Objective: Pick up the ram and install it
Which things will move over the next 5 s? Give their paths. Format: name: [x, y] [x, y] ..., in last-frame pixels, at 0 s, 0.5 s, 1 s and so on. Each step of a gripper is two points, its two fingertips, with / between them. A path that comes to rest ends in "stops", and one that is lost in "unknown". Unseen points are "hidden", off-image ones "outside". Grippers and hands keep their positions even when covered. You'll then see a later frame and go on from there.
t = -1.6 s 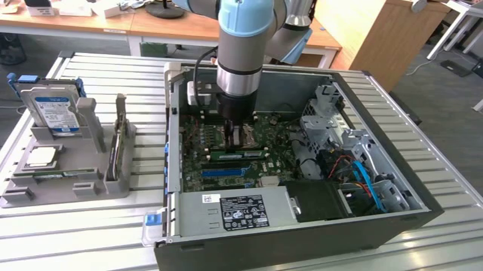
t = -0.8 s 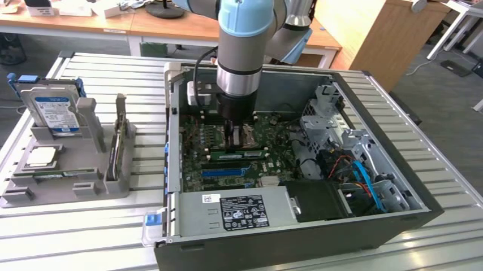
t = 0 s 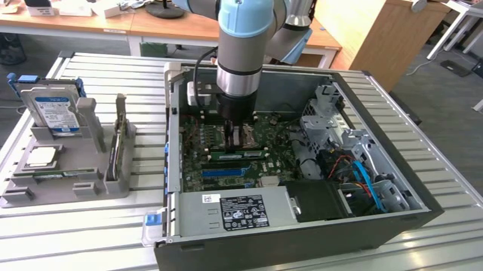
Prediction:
black gripper: [230, 153]/[230, 150] [230, 153]/[230, 150] [230, 151]/[230, 148] [231, 149]/[231, 146] [231, 146]/[231, 143] [232, 144]/[232, 141] [234, 143]/[234, 140] [237, 143]/[237, 140] [241, 143]/[241, 140] [244, 143]/[244, 140] [246, 143]/[246, 140]

